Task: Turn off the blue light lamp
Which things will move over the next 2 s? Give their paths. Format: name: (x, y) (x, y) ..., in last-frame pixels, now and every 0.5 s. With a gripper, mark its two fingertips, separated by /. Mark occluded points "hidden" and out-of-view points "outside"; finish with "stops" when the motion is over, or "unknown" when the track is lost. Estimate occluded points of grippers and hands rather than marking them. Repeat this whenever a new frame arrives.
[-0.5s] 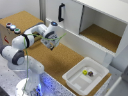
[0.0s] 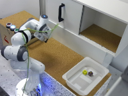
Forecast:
gripper: (46, 38)/(40, 34) (36, 26)/(29, 25) (26, 19)/(18, 20) (23, 17)/(15, 18) (19, 19)/(13, 20)

